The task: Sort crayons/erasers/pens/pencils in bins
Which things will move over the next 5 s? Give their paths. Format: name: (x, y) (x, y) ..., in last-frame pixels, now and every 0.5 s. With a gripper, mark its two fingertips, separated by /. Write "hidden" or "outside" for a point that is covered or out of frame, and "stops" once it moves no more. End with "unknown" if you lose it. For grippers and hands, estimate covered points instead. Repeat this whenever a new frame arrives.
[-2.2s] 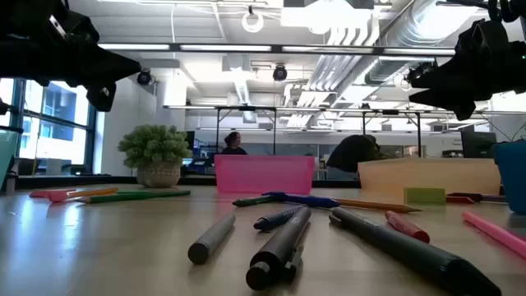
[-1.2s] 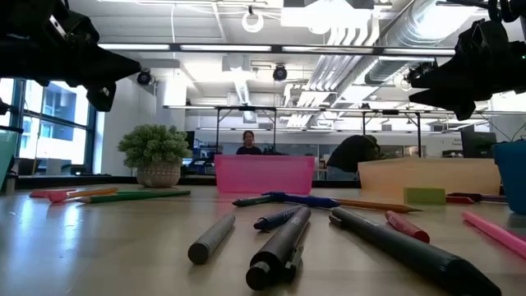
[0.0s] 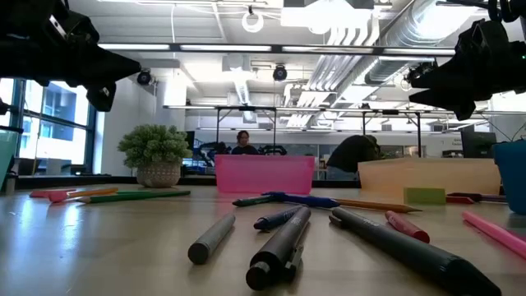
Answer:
robot's left gripper: (141, 69)/(141, 69) (141, 69)/(141, 69) (141, 67)/(141, 67) (141, 67)/(141, 67) (142, 88)/(138, 78) (145, 93)/(140, 72) (148, 44)/(143, 22) (137, 77)/(140, 62) (134, 100)/(142, 88) (130, 133)/(140, 126) (126, 159)/(136, 157)

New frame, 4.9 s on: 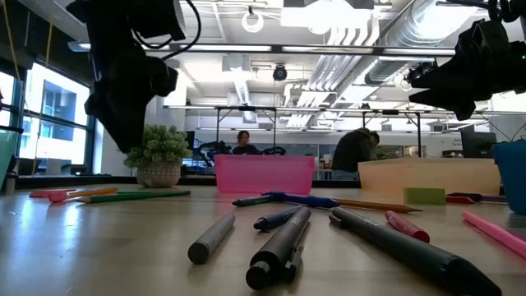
green crayon: (134, 192) (134, 192) (134, 192) (134, 192) (134, 192) (134, 188) (118, 162) (85, 121) hidden hidden hidden
robot's left gripper: (127, 153)/(137, 149) (128, 176)/(137, 177) (125, 193)/(132, 197) (126, 196)/(132, 199) (129, 197)/(131, 199) (130, 195)/(132, 196) (129, 166)/(132, 165) (49, 112)/(51, 108) outside outside outside

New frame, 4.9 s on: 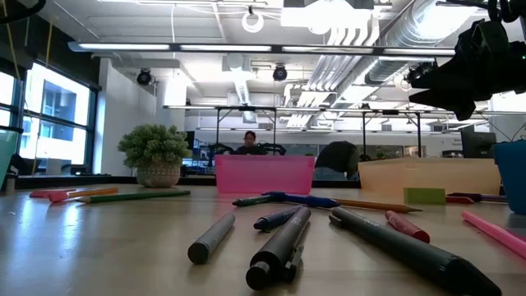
robot's left gripper: outside outside outside outside outside (146, 43)/(157, 16) (174, 38)/(178, 16) (179, 46)/(182, 25) stops
robot's right gripper: (410, 88)/(408, 101) (410, 88)/(408, 101) (410, 88)/(408, 101) (407, 67)/(406, 85) (407, 53)/(405, 75) (409, 33)/(406, 57) (416, 59)/(425, 77) (446, 107)/(463, 118) (454, 132)/(473, 138) (455, 156)/(472, 158) (457, 171)/(470, 172)

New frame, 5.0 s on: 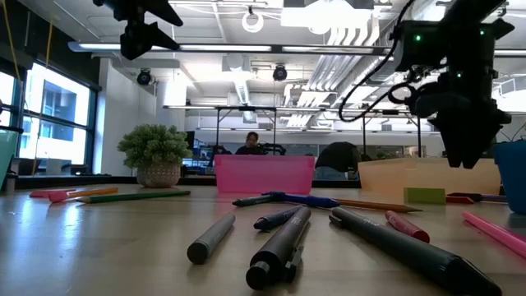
dark purple pen: (479, 197) (479, 197) (479, 197) (477, 189) (475, 180) (432, 134) (414, 119) (418, 144) hidden hidden hidden
robot's left gripper: (178, 48)/(181, 27) (178, 50)/(183, 32) (174, 55)/(179, 37) (162, 65)/(168, 47) (159, 63)/(165, 43) (160, 67)/(166, 50) (158, 89)/(168, 78) (148, 106)/(162, 98) (134, 120)/(152, 114) (102, 142)/(125, 141) (69, 154)/(99, 155)
robot's right gripper: (457, 171)/(470, 172) (463, 193)/(478, 194) (473, 209)/(485, 207) (477, 205)/(480, 205) (462, 186)/(464, 186) (394, 125)/(396, 125) (386, 112)/(388, 112) (399, 144)/(401, 143) (408, 168)/(409, 168) stops

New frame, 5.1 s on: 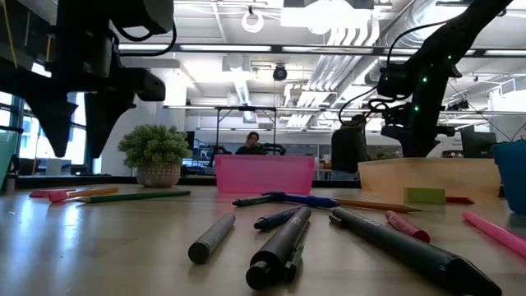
orange pencil with pink eraser cap: (83, 194) (83, 194) (83, 194) (99, 187) (126, 176) (187, 118) (226, 98) (233, 89) (251, 106) (264, 139) hidden
robot's left gripper: (62, 158)/(93, 159) (47, 185)/(81, 190) (41, 200)/(71, 205) (60, 210)/(66, 211) (97, 184)/(100, 184) (181, 127)/(183, 126) (221, 111)/(223, 110) (227, 102)/(228, 101) (239, 119)/(240, 119) (245, 151)/(247, 150) (239, 162)/(241, 161)
robot's right gripper: (408, 168)/(412, 168) (404, 168)/(411, 167) (404, 168)/(410, 166) (397, 156)/(403, 155) (395, 153)/(401, 152) (395, 153)/(400, 152) (389, 152)/(396, 153) (373, 140)/(380, 142) (366, 138)/(372, 140) (362, 135)/(368, 138) (361, 135)/(368, 138)

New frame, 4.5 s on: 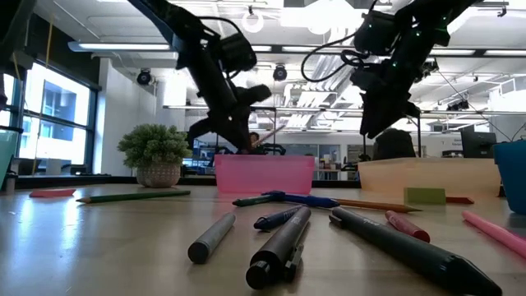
lime green eraser: (425, 196) (425, 196) (425, 196) (425, 196) (425, 196) (425, 196) (425, 196) (425, 196) (425, 196) (412, 172) (390, 132)
robot's left gripper: (245, 151)/(247, 150) (239, 162)/(241, 161) (237, 163)/(243, 161) (240, 122)/(244, 119) (198, 104)/(202, 101) (187, 119)/(190, 116) (190, 118)/(193, 115) stops
robot's right gripper: (362, 135)/(368, 138) (361, 135)/(368, 138) (360, 133)/(367, 136) (353, 116)/(359, 121) (366, 107)/(372, 111) (385, 118)/(390, 122) (409, 149)/(416, 150) (416, 186)/(423, 184) (420, 203)/(425, 200) (424, 195)/(425, 194) (406, 145)/(407, 145)

